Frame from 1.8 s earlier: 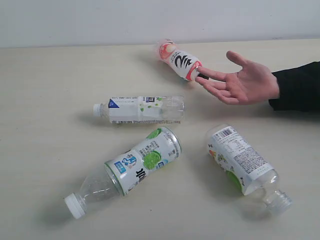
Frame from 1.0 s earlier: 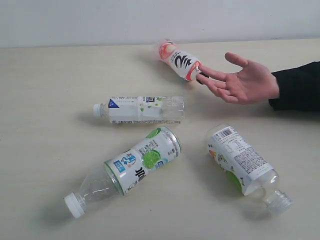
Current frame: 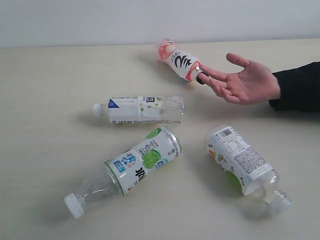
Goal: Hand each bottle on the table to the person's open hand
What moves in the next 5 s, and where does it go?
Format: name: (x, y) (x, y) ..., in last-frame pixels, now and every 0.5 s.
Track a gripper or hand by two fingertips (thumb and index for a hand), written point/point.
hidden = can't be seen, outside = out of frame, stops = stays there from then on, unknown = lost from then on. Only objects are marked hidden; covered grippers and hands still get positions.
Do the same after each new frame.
robot's right gripper: outside (256, 90)/(269, 91) (230, 142)/(255, 133) (235, 139)/(262, 125) (234, 160)/(266, 142) (244, 188)/(275, 169) (252, 165)/(292, 142) (227, 178)/(267, 152) (223, 178)/(264, 153) (221, 175)/(261, 151) (217, 178)/(252, 155)

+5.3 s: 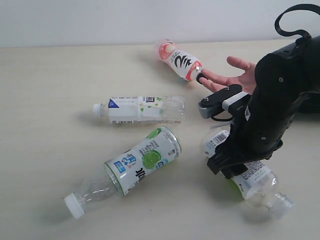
clear bottle with white barcode label: (245, 170) (251, 172) (262, 107) (267, 89) (253, 93) (250, 95) (249, 97) (247, 98) (248, 95) (246, 93) (245, 87)
person's hand: (229, 59)/(202, 71) (230, 58)/(203, 70) (230, 56)/(203, 69) (232, 58)/(203, 71) (235, 66)/(207, 77) (237, 71)/(209, 82) (238, 72)/(209, 84) (238, 73)/(210, 86) (238, 72)/(211, 85) (238, 69)/(209, 88) (244, 55)/(212, 84)
robot's right gripper: (224, 176)/(248, 160) (229, 179)/(254, 162) (239, 114)/(270, 99) (259, 84)/(290, 80) (233, 84)/(261, 83) (232, 91)/(259, 88) (231, 90)/(260, 88) (228, 88)/(262, 86) (228, 72)/(264, 70) (270, 48)/(270, 48) outside

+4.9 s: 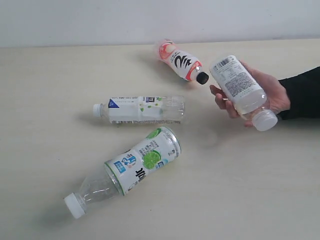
person's hand: (239, 61)/(211, 87) outside outside outside outside outside outside outside (244, 61)/(211, 78) (242, 63)/(209, 81) (238, 67)/(208, 83)

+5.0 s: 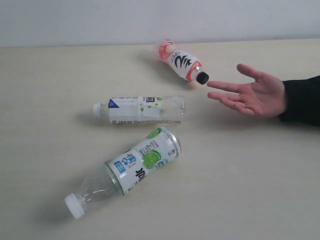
pink and white bottle with black cap: (181, 61) (181, 61) (181, 61) (181, 61) (181, 61) (181, 61) (181, 61) (180, 61) (183, 45) (189, 17) (202, 29)
person's hand: (238, 67)/(208, 83) (237, 68)/(207, 84) (236, 71)/(207, 86) stops
robot's right gripper: outside outside (196, 32)/(206, 30) (178, 32)/(200, 30) (167, 57)/(191, 45) (169, 65)/(192, 52) (169, 72)/(192, 59) (171, 71)/(191, 60) (178, 70)/(196, 61) (182, 18)/(205, 10) (189, 36)/(213, 30)

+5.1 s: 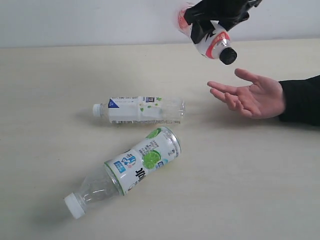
pink and white bottle with black cap: (205, 33) (257, 76) (257, 88) (258, 100) (259, 106) (260, 103) (261, 99) hidden hidden hidden hidden
person's hand: (237, 71)/(209, 83) (237, 73)/(208, 86) (240, 75)/(214, 87) (243, 77)/(220, 89) (244, 79)/(223, 91) (244, 80)/(221, 92) (244, 82)/(218, 93) outside outside outside outside
robot's right gripper: (194, 41)/(218, 35) (244, 85)/(272, 77) (244, 102)/(273, 95) (245, 115)/(273, 109) (244, 116)/(274, 110) (247, 98)/(284, 91) outside outside outside outside outside

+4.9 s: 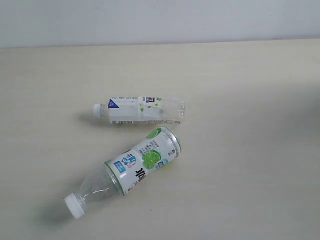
person's hand: outside outside outside outside outside outside (248, 44)/(222, 65) (237, 61)/(206, 85) (236, 64)/(205, 86) stops

